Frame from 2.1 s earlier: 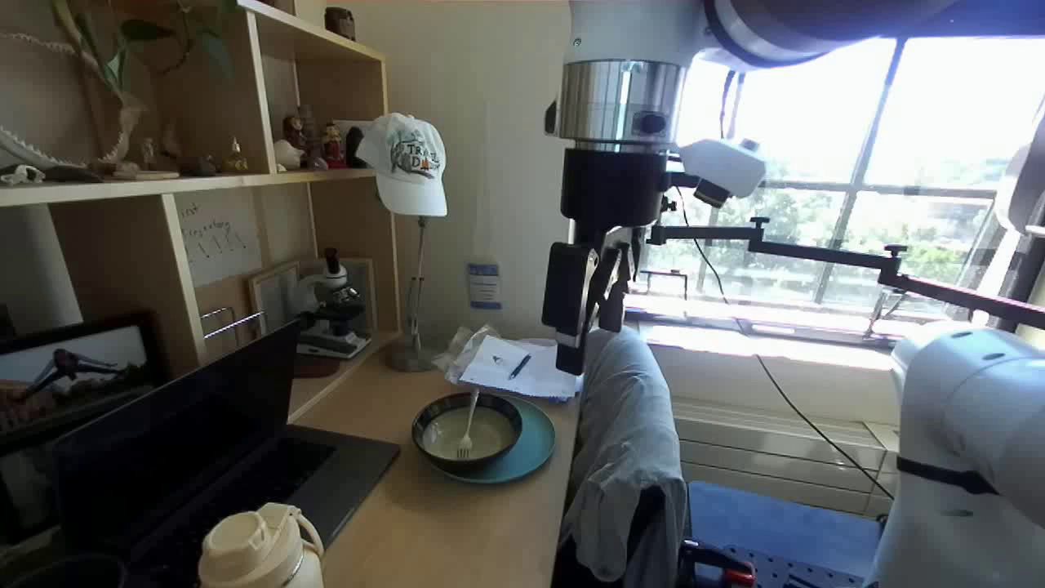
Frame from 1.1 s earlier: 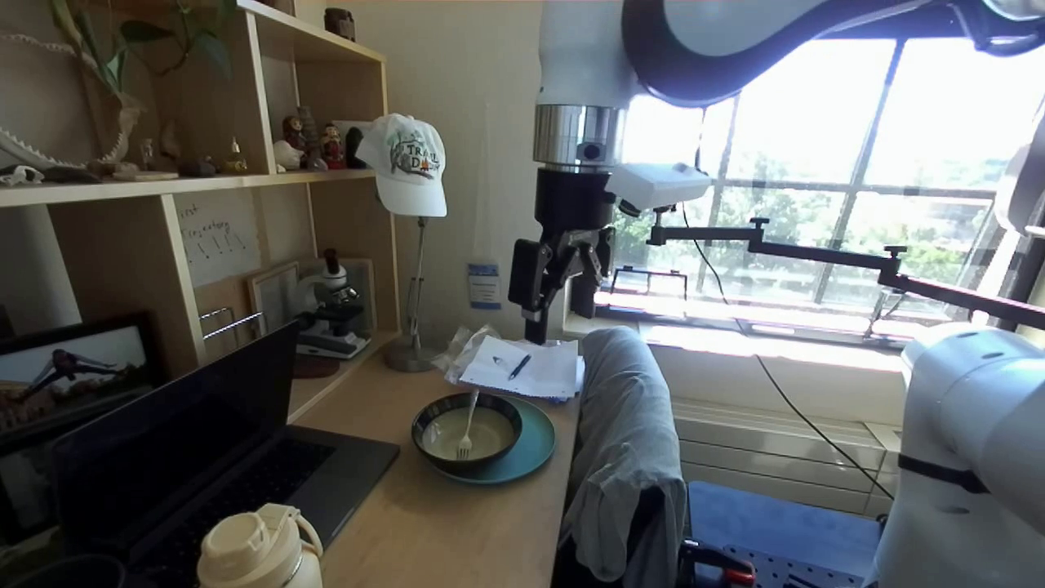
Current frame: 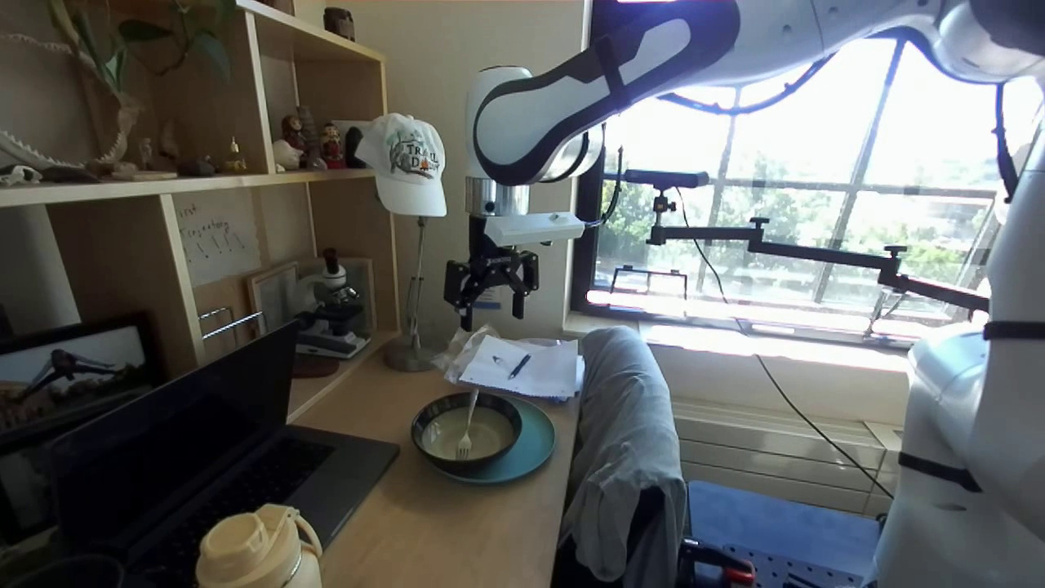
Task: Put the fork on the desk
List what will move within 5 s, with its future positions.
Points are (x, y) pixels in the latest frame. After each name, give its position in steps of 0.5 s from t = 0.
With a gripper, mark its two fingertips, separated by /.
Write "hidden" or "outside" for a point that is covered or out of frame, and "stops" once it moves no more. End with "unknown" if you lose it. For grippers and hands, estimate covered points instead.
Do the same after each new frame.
silver fork: (469, 426) (469, 426) (469, 426) (469, 426) (469, 426) (469, 426) (468, 423) (467, 415) (466, 406) (437, 394) (408, 412)
gripper: (514, 317)/(467, 328) (518, 331)/(473, 343) (517, 334)/(472, 346) (507, 362)/(466, 376) (497, 385)/(458, 400) (490, 398)/(452, 415) (484, 412)/(459, 423) (471, 421)/(468, 422) (456, 404)/(454, 404) (426, 387)/(425, 387) (387, 410)/(385, 411)

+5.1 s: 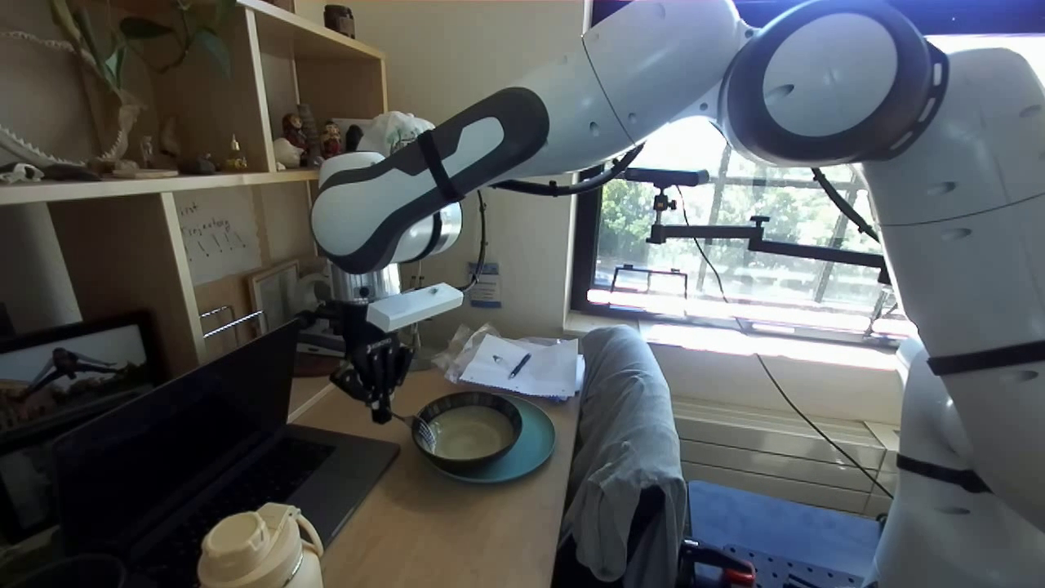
silver fork: (400, 418) (404, 471) (408, 524) (414, 579) hidden hidden hidden hidden hidden hidden hidden
gripper: (382, 420)/(381, 421) (399, 465)/(397, 466) (396, 532)/(394, 534) outside outside outside (410, 517)/(377, 547) (417, 446)/(382, 472) (429, 419)/(392, 446) (444, 428)/(408, 457) (455, 443)/(420, 473)

